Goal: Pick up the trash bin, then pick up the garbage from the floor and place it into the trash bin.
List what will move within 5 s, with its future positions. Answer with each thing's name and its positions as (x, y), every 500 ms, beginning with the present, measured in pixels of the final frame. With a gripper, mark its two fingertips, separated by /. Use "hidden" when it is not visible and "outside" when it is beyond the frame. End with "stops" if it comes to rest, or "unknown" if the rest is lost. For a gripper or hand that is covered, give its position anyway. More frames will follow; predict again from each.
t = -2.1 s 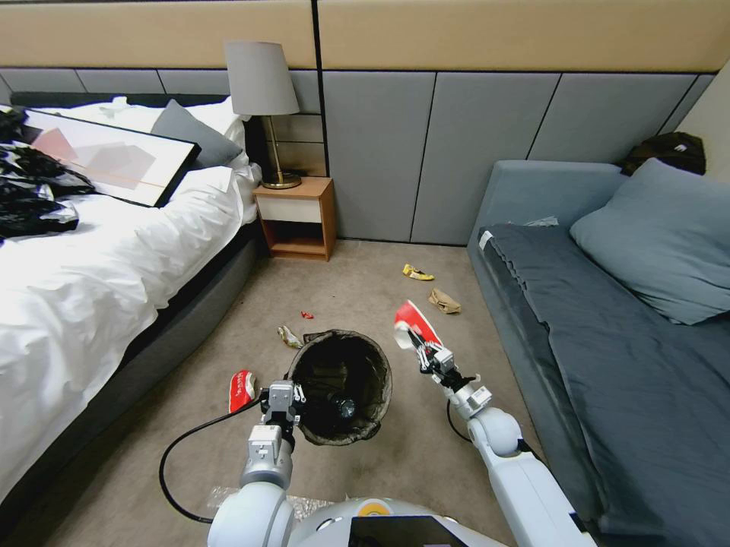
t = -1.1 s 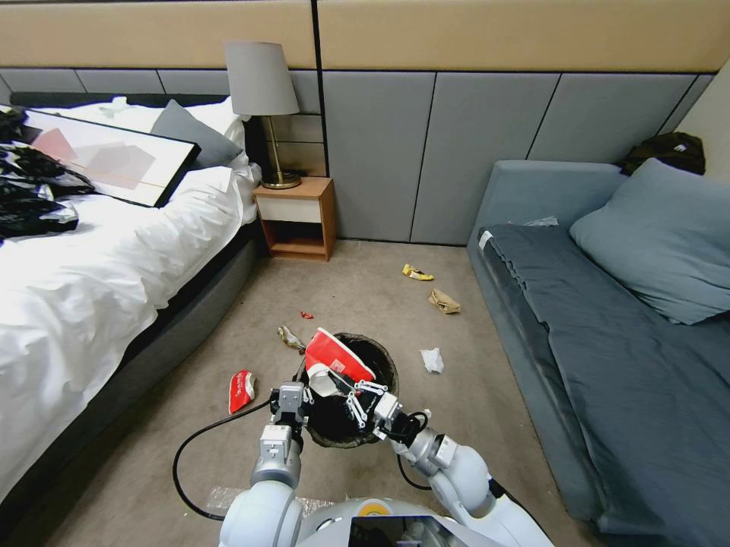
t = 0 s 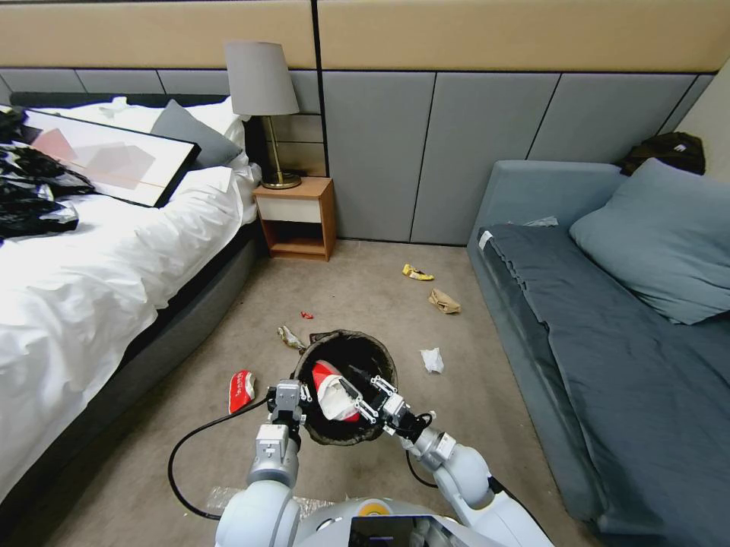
crushed red paper cup: (335, 392) (333, 402) (339, 393) (358, 382) (325, 394) stops
crumpled white tissue: (432, 360) (432, 360) (432, 360) (432, 360) (432, 360) (432, 360) (432, 360) (432, 360) (432, 360) (435, 369) (441, 391)
crumpled brown paper bag: (445, 301) (445, 301) (445, 301) (445, 301) (445, 301) (445, 301) (445, 301) (445, 301) (445, 301) (447, 307) (451, 321)
yellow snack wrapper: (417, 272) (417, 272) (417, 272) (417, 272) (417, 272) (417, 272) (417, 272) (417, 272) (417, 272) (419, 277) (422, 288)
robot's right gripper: (351, 368)/(339, 382) (360, 363)/(334, 396) (371, 353)/(340, 389) (391, 345)/(362, 379) (409, 348)/(382, 379) (418, 348)/(390, 378) (457, 344)/(416, 361) (489, 366)/(444, 371) (483, 373)/(439, 377) stops

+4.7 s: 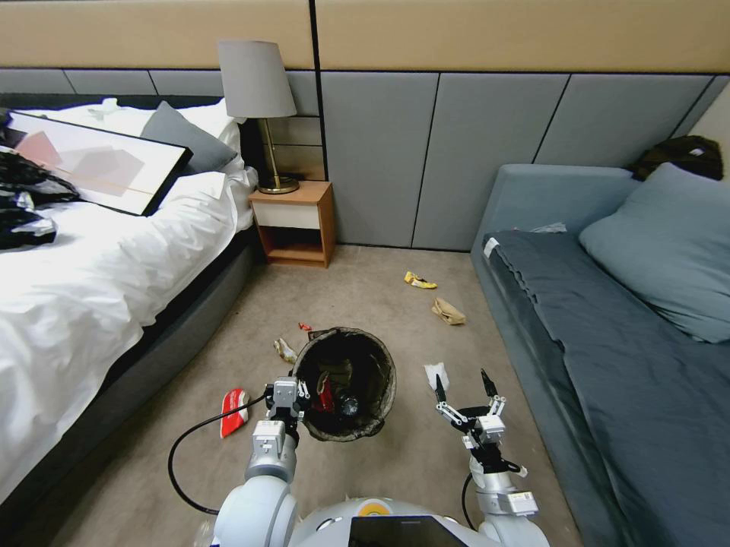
crumpled white tissue: (437, 376) (444, 404) (447, 415) (446, 415) (446, 415) (446, 414) (446, 414) (447, 413) (447, 411) (420, 383) (393, 356)
crumpled brown paper bag: (448, 311) (454, 329) (458, 335) stops
yellow snack wrapper: (420, 280) (424, 294) stops
robot's right gripper: (481, 371)/(437, 376) (476, 372)/(433, 379) (476, 366)/(432, 374) (479, 366)/(438, 369) (470, 396)/(435, 399) (462, 411)/(432, 415) (459, 416)/(430, 419) (457, 417)/(436, 419) (451, 419)/(446, 419) (450, 410)/(449, 410) (424, 350)/(423, 350)

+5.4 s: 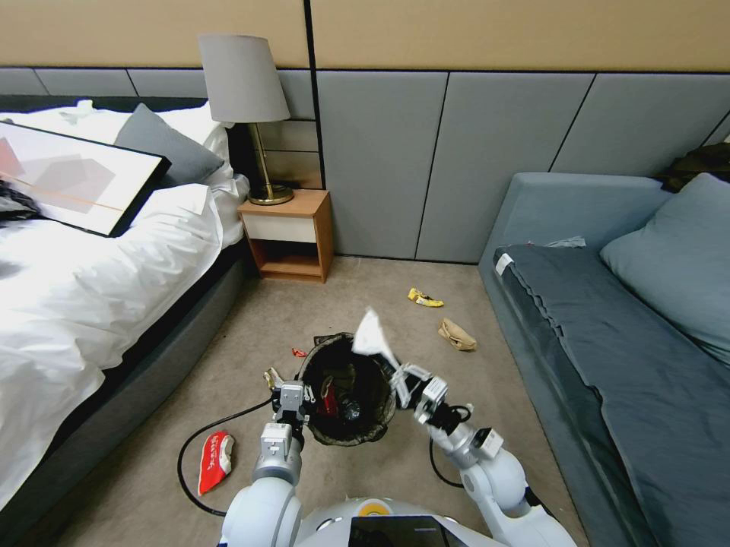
crumpled white tissue: (373, 336) (358, 356) (346, 372) (351, 372) (358, 379) (359, 384) (356, 384) stops
crumpled brown paper bag: (457, 335) (457, 335) (457, 335) (457, 335) (457, 335) (457, 335) (457, 335) (457, 335) (457, 335) (457, 335) (467, 357)
yellow snack wrapper: (425, 299) (425, 299) (425, 299) (425, 299) (425, 299) (425, 299) (425, 299) (425, 299) (425, 299) (425, 299) (431, 315)
robot's right gripper: (371, 357)/(370, 357) (344, 383)/(344, 384) (353, 379)/(353, 379) (361, 374)/(349, 385) (374, 368)/(347, 393) (378, 366)/(350, 393) (411, 340)/(374, 361) (494, 340)/(448, 345) (499, 365)/(457, 367) stops

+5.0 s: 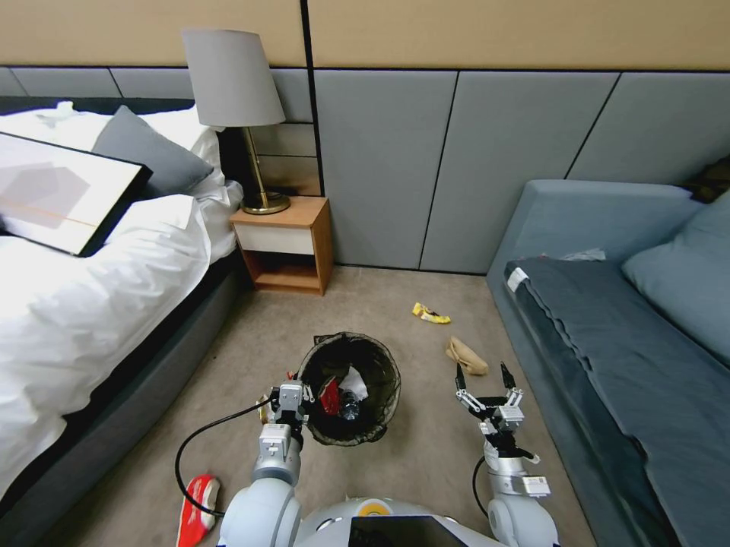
crumpled brown paper bag: (467, 357) (474, 378) (482, 399) (482, 399) (482, 399) (481, 398) (480, 398) (479, 398) (479, 399) (472, 376) (437, 365)
yellow snack wrapper: (431, 315) (436, 330) (441, 345) stops
robot's right gripper: (500, 364)/(458, 365) (498, 364)/(456, 366) (500, 359)/(458, 362) (508, 357)/(470, 364) (495, 380)/(466, 391) (490, 394)/(465, 408) (488, 390)/(464, 401) (481, 395)/(469, 399) (475, 397)/(474, 397) (473, 385)/(473, 385) (434, 329)/(433, 329)

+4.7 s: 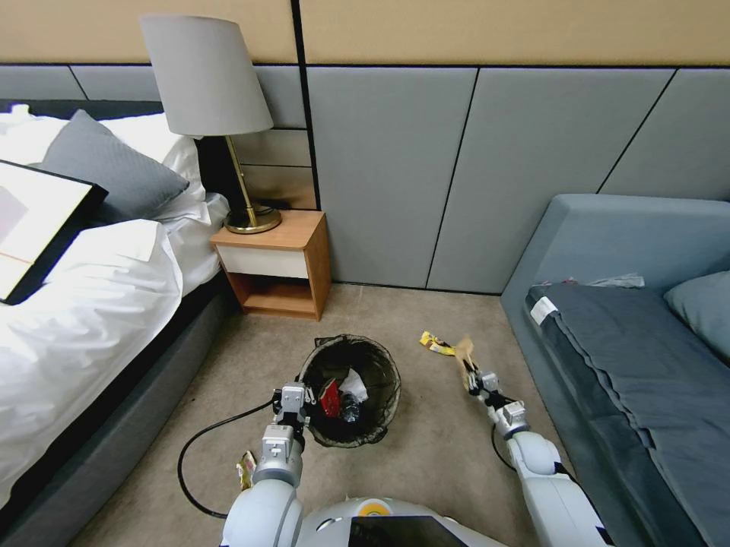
crumpled white tissue: (354, 385) hidden hidden hidden hidden (351, 379) (348, 378) stops
crumpled brown paper bag: (467, 361) (417, 367) (368, 373) (347, 377) (345, 382) (343, 385) (341, 383) stops
yellow snack wrapper: (441, 345) (441, 345) (441, 345) (441, 345) (441, 345) (441, 345) (441, 345) (441, 345) (441, 345) (442, 348) (448, 365)
robot's right gripper: (464, 361)/(464, 361) (405, 331)/(404, 331) (351, 373)/(351, 373) (345, 384)/(345, 384) (353, 373)/(343, 387) (364, 364)/(340, 397) (372, 360)/(346, 398) (452, 313)/(406, 333) (489, 339)/(442, 349) stops

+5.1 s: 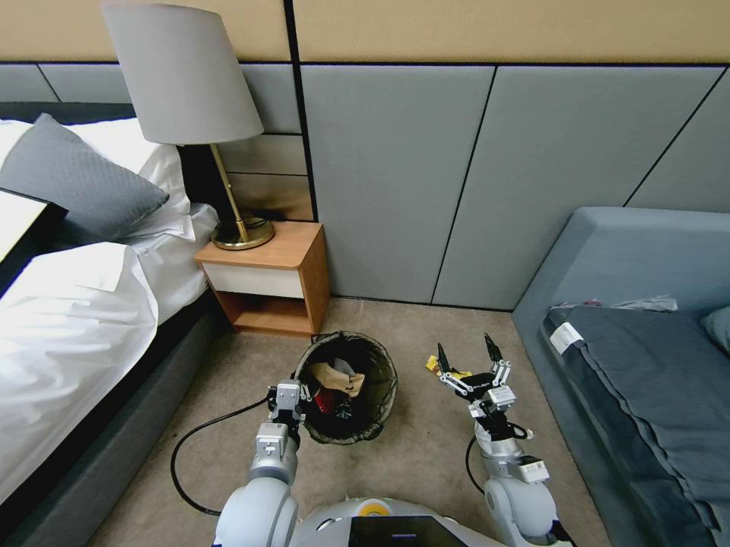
yellow snack wrapper: (449, 370) (448, 368) (448, 368) (448, 368) (448, 368) (448, 368) (448, 369) (447, 370) (447, 368) (449, 361) (442, 334)
robot's right gripper: (483, 336)/(439, 347) (490, 321)/(445, 333) (473, 330)/(440, 347) (454, 355)/(436, 379) (453, 365)/(439, 388) (454, 363)/(438, 383) (451, 355)/(433, 371) (453, 367)/(436, 378) (447, 373)/(440, 377) (445, 371)/(445, 371) (432, 338)/(431, 338)

